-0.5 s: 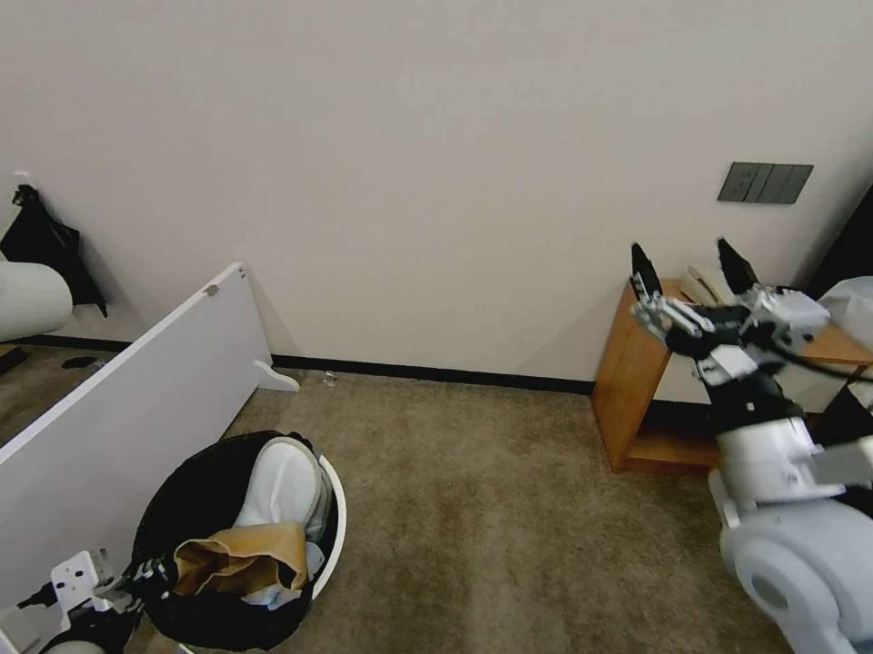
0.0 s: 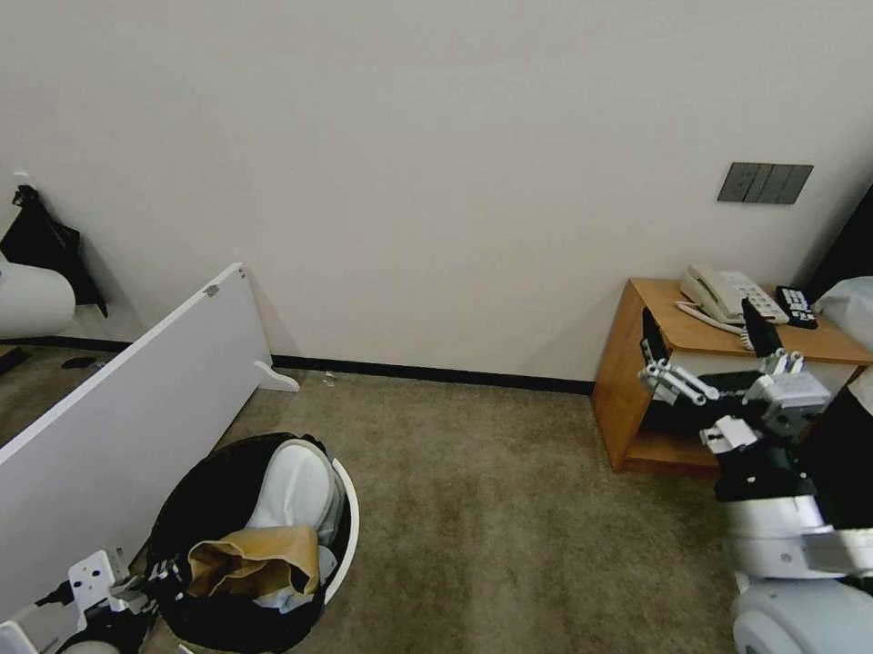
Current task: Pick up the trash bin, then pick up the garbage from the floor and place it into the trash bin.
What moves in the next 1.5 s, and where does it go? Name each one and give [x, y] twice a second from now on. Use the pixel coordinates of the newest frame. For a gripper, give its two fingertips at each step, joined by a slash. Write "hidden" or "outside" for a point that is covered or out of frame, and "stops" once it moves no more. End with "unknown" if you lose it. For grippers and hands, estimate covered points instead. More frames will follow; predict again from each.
robot's right gripper: [746, 309]/[648, 317] [729, 343]/[635, 347] [711, 361]/[622, 363] [707, 369]/[619, 371]

